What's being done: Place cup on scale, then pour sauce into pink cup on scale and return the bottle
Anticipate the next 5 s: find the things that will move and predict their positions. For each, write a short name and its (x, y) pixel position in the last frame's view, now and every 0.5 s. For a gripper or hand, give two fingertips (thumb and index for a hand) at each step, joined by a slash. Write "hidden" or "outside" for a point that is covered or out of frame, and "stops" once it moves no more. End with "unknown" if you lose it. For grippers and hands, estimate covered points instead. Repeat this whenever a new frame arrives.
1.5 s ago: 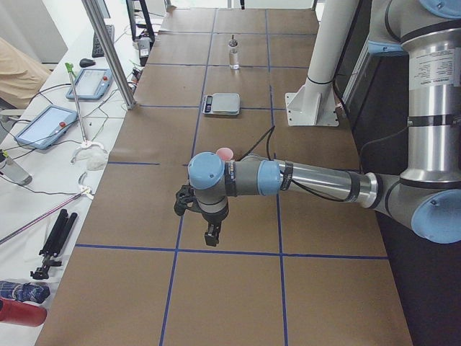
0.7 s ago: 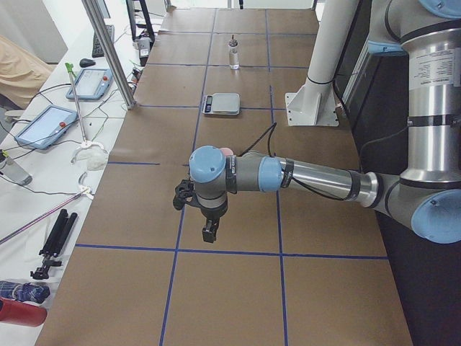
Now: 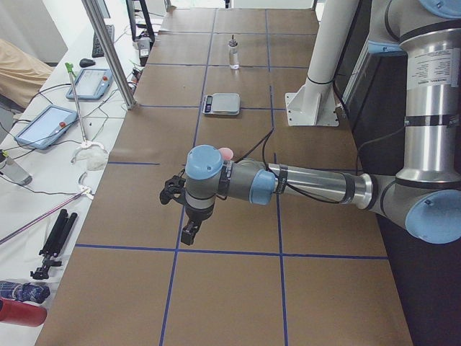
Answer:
pink cup: (224, 159) hidden hidden hidden hidden (224, 159) (224, 159) (222, 151) (218, 138) (214, 117) (216, 100)
left gripper: (185, 244)/(188, 240) (183, 217)/(186, 214) (180, 191)/(183, 188) (183, 170)/(185, 167) (201, 168)/(203, 164) (219, 166)/(221, 161) (224, 164)/(225, 160) (223, 155)/(223, 151) (219, 141)/(220, 137) (214, 120)/(215, 116) (217, 102)/(218, 98)

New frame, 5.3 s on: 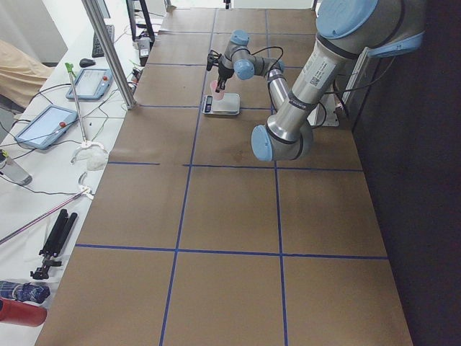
left gripper: (218, 92)/(219, 89) (220, 93)/(221, 90) (221, 95)/(222, 91) (222, 97)/(223, 93) (214, 101)/(216, 96) (195, 107)/(197, 103) (186, 150)/(188, 147) (176, 194)/(179, 190) (185, 216)/(188, 212) (199, 231)/(201, 227) (213, 247)/(214, 242)
right gripper: (226, 9)/(228, 7) (226, 9)/(228, 7) (226, 8)/(228, 7) (226, 8)/(228, 7) (225, 7)/(227, 5) (223, 4)/(224, 2) (229, 15)/(231, 14) (236, 27)/(237, 25) (237, 36)/(237, 33) (236, 44)/(235, 39) (235, 52)/(233, 45)

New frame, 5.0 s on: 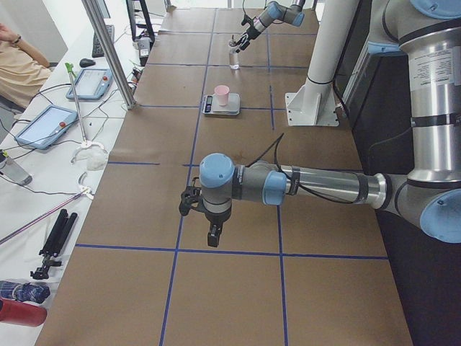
clear glass sauce bottle: (233, 54) (233, 54) (233, 54) (232, 53) (230, 52) (226, 50) (222, 49) (219, 51) (217, 57) (216, 62) (216, 62)
left gripper: (212, 247)/(214, 242) (218, 258)/(219, 255) (218, 259)/(219, 255) (218, 258)/(219, 255) stops
right gripper: (236, 52)/(233, 45) (234, 54)/(232, 48) (232, 54)/(231, 48) (230, 53)/(229, 48) (227, 52)/(227, 47) (223, 51)/(223, 46) (219, 51)/(218, 46) (216, 54)/(215, 48) (215, 61)/(213, 53) (214, 67)/(212, 57) (214, 68)/(212, 58)
human hand on the left: (4, 30)/(1, 25) (2, 28)/(1, 18) (10, 33)/(8, 24) (19, 39)/(17, 32) (29, 45)/(27, 40) (42, 52)/(38, 50) (50, 57)/(45, 55) (50, 58)/(45, 56) (48, 57)/(43, 56) (46, 57)/(41, 56) outside

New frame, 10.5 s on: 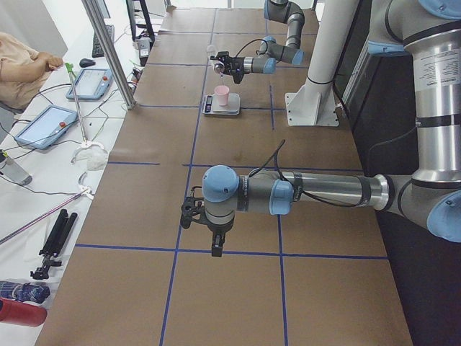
clear glass sauce bottle: (215, 61) (215, 60) (215, 59) (214, 60) (214, 61) (216, 62) (219, 63) (218, 60) (221, 58) (224, 56) (225, 55)
right gripper: (215, 68)/(211, 58) (214, 67)/(211, 58) (214, 67)/(210, 57) (214, 67)/(210, 57) (213, 68)/(210, 57) (215, 68)/(212, 57) (217, 68)/(215, 57) (216, 64)/(215, 55) (218, 60)/(217, 53) (221, 56)/(220, 51) (222, 55)/(222, 50)

